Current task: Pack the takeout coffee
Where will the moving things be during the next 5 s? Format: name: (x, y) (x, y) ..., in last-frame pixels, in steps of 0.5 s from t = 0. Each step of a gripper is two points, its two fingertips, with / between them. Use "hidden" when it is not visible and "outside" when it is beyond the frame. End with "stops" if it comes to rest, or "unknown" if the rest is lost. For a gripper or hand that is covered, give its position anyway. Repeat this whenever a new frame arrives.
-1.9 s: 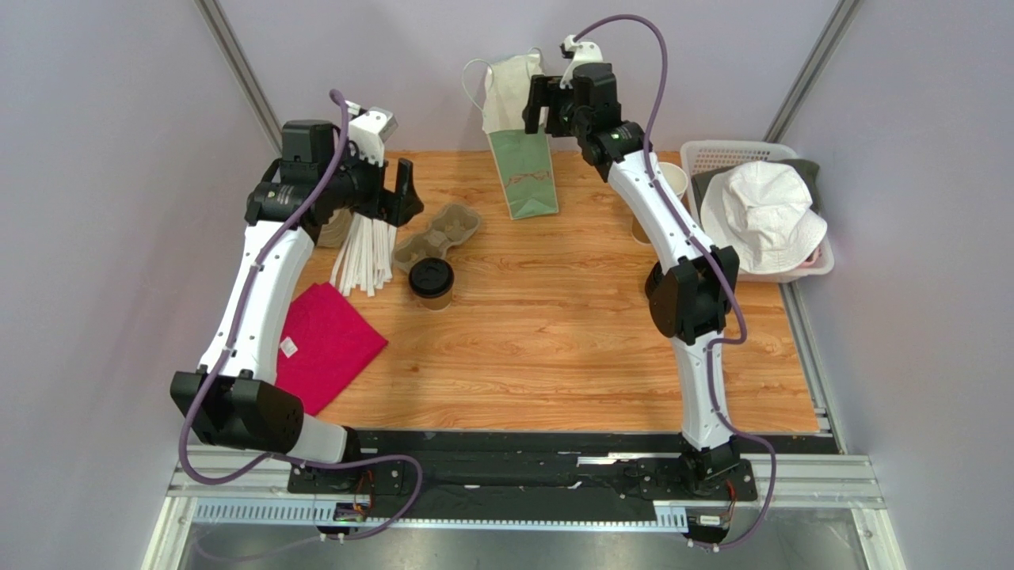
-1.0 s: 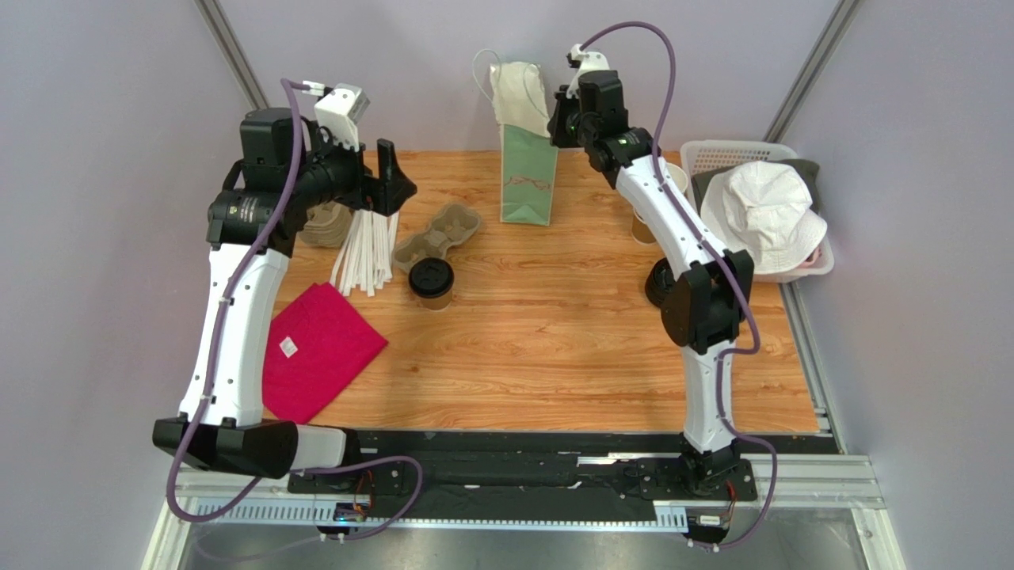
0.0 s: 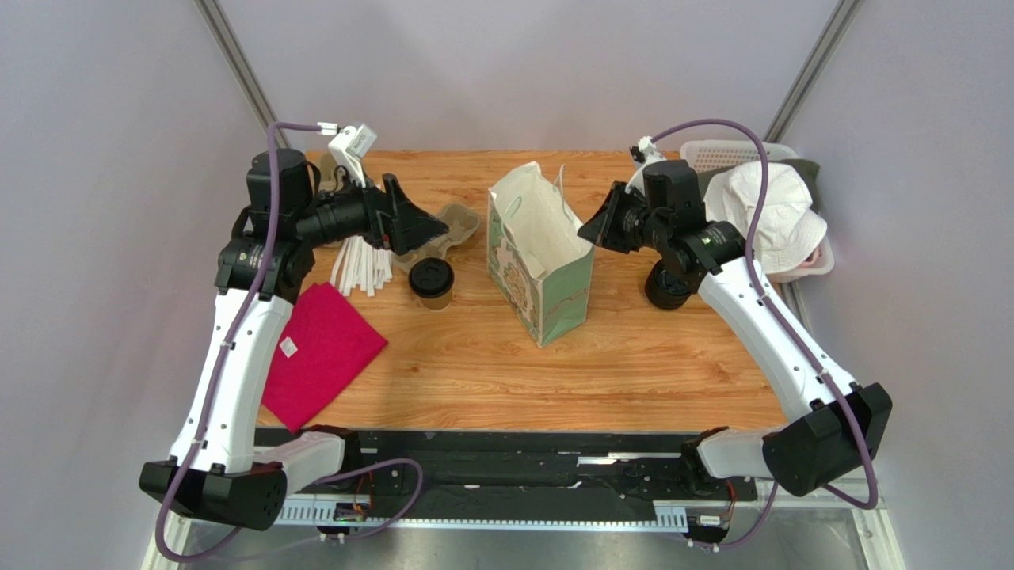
green and white paper bag: (540, 253) (542, 256) (539, 258) (534, 261) (524, 276) (526, 279) (536, 296) (539, 319) (544, 331) stops
robot's left gripper: (421, 213)/(449, 226) (478, 222)/(504, 241) (512, 210)/(520, 214) (510, 235)/(510, 235) (507, 248)/(507, 248) (505, 254)/(505, 254) (476, 247)/(476, 247) (474, 287)/(474, 287) (483, 318)/(483, 318) (511, 317)/(511, 317) (515, 324)/(515, 324)
robot's right gripper: (580, 233)/(580, 233) (578, 240)/(578, 240) (579, 247)/(581, 248) (566, 226)/(605, 222) (544, 198)/(579, 193) (540, 202)/(540, 202) (592, 241)/(592, 241) (612, 302)/(612, 302) (610, 329)/(610, 329) (599, 328)/(599, 328) (589, 329)/(589, 329)

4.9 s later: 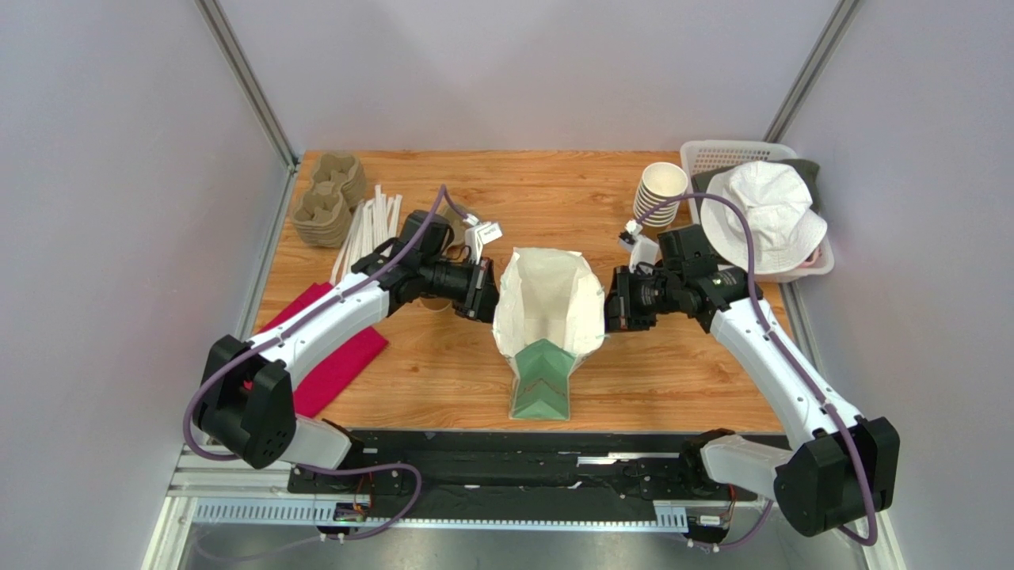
green and white paper bag: (548, 326) (548, 329) (545, 329) (546, 329) (536, 329) (529, 331) (524, 333) (533, 331) (543, 320) (539, 310) (540, 308)
robot's left gripper: (515, 324)/(515, 324) (506, 325)/(507, 325) (493, 303)/(502, 312) (483, 283)/(501, 300) (468, 260)/(486, 281) (421, 219)/(440, 239) (417, 238)/(439, 252) (394, 215)/(423, 221) (380, 269)/(401, 256) (390, 270)/(402, 258) (396, 275)/(404, 266)
robot's right gripper: (590, 329)/(590, 329) (594, 326)/(597, 326) (602, 309)/(619, 307) (603, 279)/(641, 268) (581, 214)/(613, 182) (535, 243)/(550, 201) (511, 251)/(519, 212) (526, 243)/(526, 243) (544, 230)/(544, 230) stops

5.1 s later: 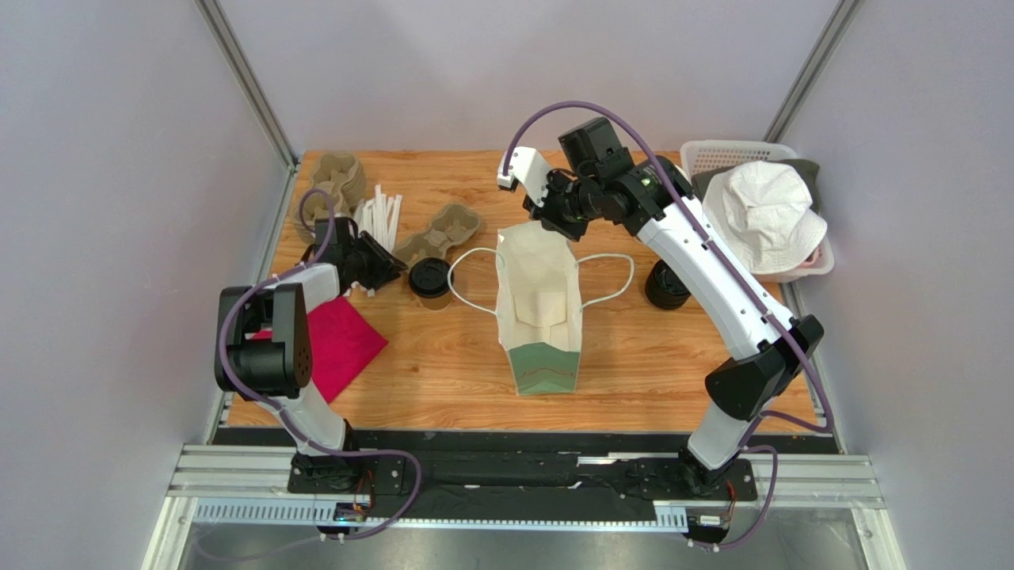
green and white paper bag: (540, 307) (539, 307) (540, 303) (543, 302) (540, 305) (539, 306) (541, 304) (561, 302) (590, 304) stops
brown cardboard cup carrier: (439, 236) (450, 236) (450, 223) (459, 232) (461, 232) (463, 230) (464, 225) (455, 233) (444, 281) (453, 361) (459, 385)
robot's left gripper: (398, 273)/(405, 265) (407, 257)/(407, 257) (409, 228)/(409, 228) (415, 245)/(415, 245) (416, 253)/(423, 246) (421, 255)/(428, 247) (426, 234)/(426, 234) (408, 172)/(408, 172) (400, 252)/(400, 252) (437, 325)/(437, 325) (446, 324)/(448, 334)
robot's right gripper: (546, 226)/(546, 226) (548, 228)/(548, 228) (558, 222)/(558, 222) (561, 224)/(561, 224) (563, 227)/(563, 227) (563, 227)/(563, 227) (567, 225)/(567, 225) (615, 216)/(615, 216) (627, 229)/(627, 229) (623, 243)/(623, 243) (623, 253)/(623, 253)

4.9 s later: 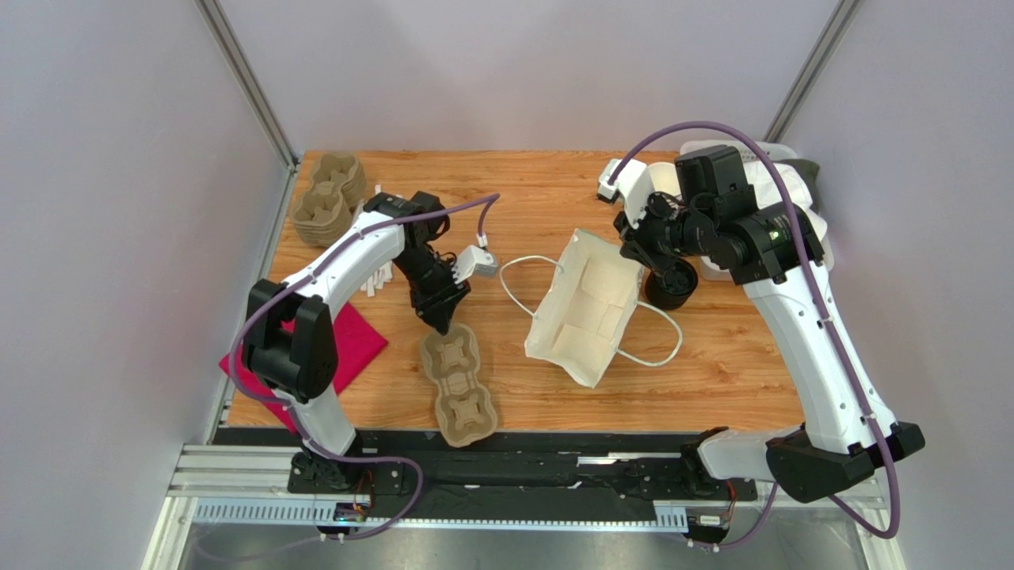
green and white paper bag: (585, 307) (585, 307) (585, 307) (585, 307) (586, 314) (588, 325) (588, 322) (582, 314) (575, 320) (573, 330) (576, 331)
brown cardboard cup carrier: (458, 385) (466, 386) (466, 386) (466, 386) (462, 375) (437, 286) (458, 228) (534, 272) (565, 311) (565, 335) (567, 336)
robot's left gripper: (446, 327)/(447, 334) (432, 322)/(442, 342) (448, 319)/(456, 334) (453, 328)/(459, 338) (458, 341)/(458, 341) (403, 252)/(403, 252) (377, 191)/(377, 191) (518, 232)/(518, 232) (540, 275)/(540, 275) (547, 294)/(547, 294) (547, 299)/(547, 299)
robot's right gripper: (623, 253)/(623, 253) (623, 253)/(623, 253) (623, 253)/(623, 253) (622, 253)/(622, 253) (616, 255)/(616, 255) (603, 267)/(603, 267) (597, 259)/(597, 259) (594, 253)/(594, 253) (599, 253)/(599, 253) (597, 269)/(606, 256) (599, 254)/(620, 223)

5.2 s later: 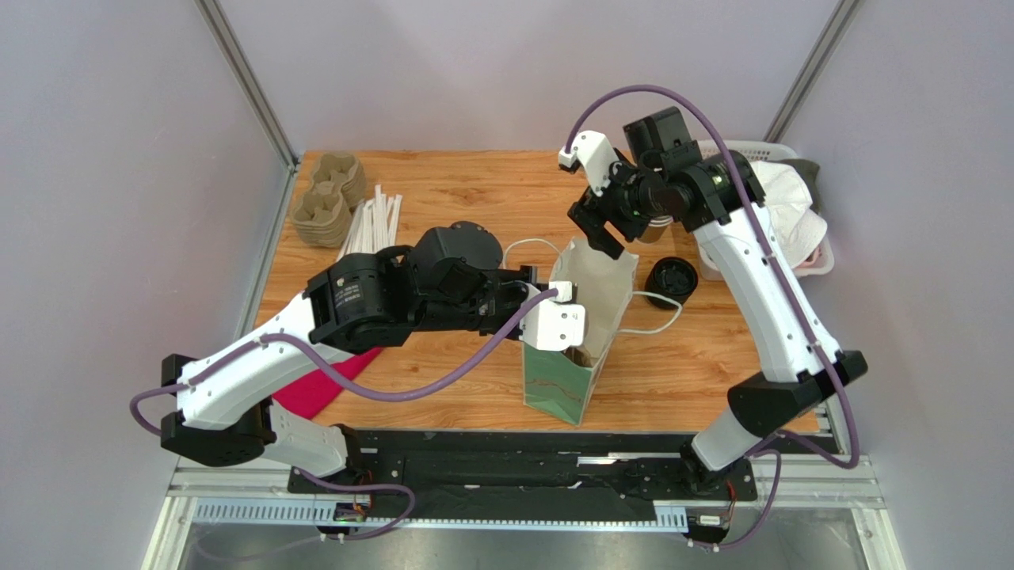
green and white paper bag: (577, 331) (575, 329) (572, 328) (561, 328) (556, 337) (560, 342) (561, 333) (567, 330) (568, 343) (563, 349) (546, 345)
robot's left gripper: (547, 299)/(547, 299) (546, 303)/(546, 303) (546, 307)/(546, 307) (544, 299)/(544, 299) (558, 308)/(558, 308) (566, 321)/(566, 321) (563, 313)/(563, 313) (567, 317)/(567, 317) (577, 302)/(577, 302) (569, 318)/(569, 318) (556, 310)/(556, 310)
robot's right gripper: (595, 244)/(617, 210) (595, 244)/(606, 227) (599, 252)/(600, 251) (580, 255)/(580, 255) (576, 270)/(576, 270) (573, 270)/(573, 270) stops

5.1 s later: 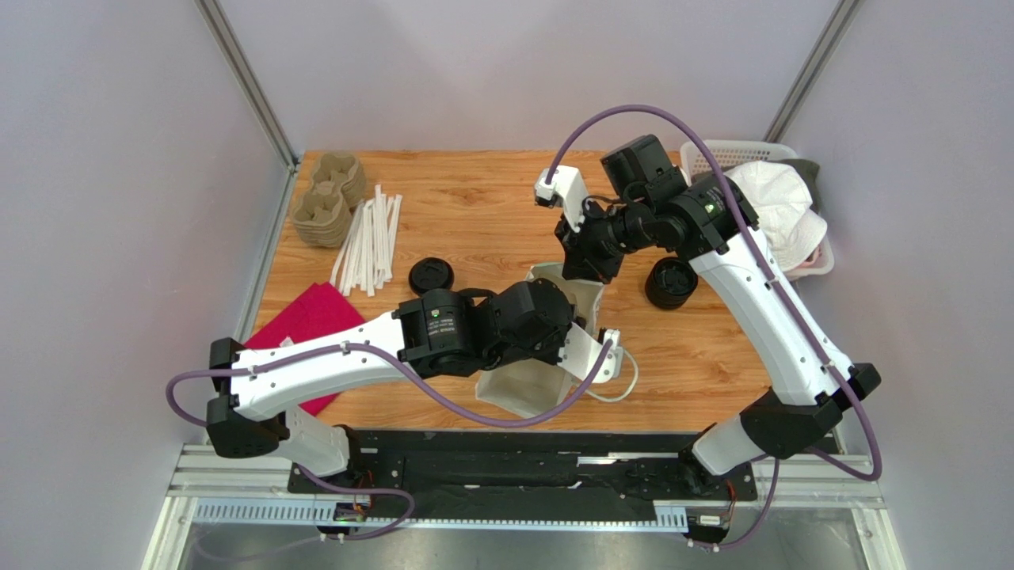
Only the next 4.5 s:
brown cardboard cup carrier: (550, 331) (551, 353) (542, 353) (535, 359) (531, 366) (532, 370) stops
robot's left gripper: (554, 311)/(554, 311) (558, 329)/(558, 329) (552, 336)/(552, 336) (546, 332)/(546, 332) (551, 312)/(548, 330) (563, 302)/(557, 339) (408, 188)/(444, 241) (409, 246)/(440, 273) (418, 251)/(451, 271) (416, 263)/(446, 279)
robot's right gripper: (565, 275)/(565, 275) (562, 278)/(562, 278) (561, 278)/(561, 278) (560, 284)/(560, 284) (557, 284)/(557, 284) (558, 288)/(558, 288) (565, 290)/(565, 290) stops

